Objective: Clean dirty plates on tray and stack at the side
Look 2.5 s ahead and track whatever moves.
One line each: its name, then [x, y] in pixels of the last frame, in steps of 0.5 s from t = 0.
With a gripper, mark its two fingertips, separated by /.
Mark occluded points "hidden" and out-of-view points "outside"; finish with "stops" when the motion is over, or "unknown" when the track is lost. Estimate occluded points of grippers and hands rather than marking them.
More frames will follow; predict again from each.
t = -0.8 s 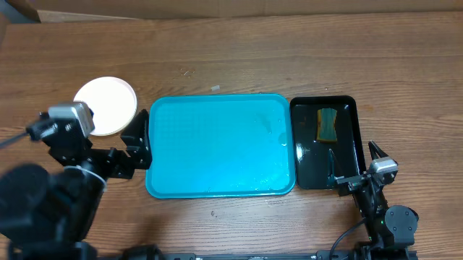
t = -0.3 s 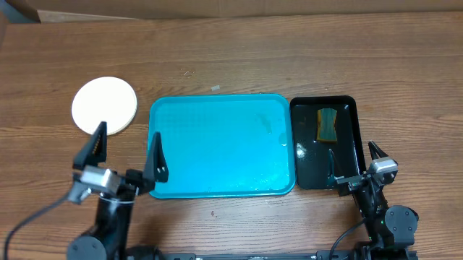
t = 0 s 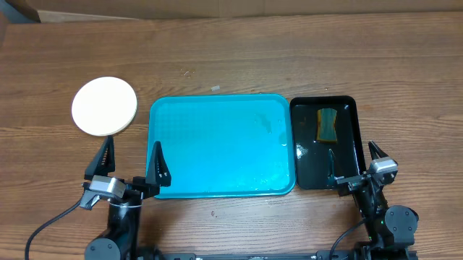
robot's left gripper: [114, 138]/[158, 143] [127, 152]/[163, 148] [126, 158]/[161, 152] stops

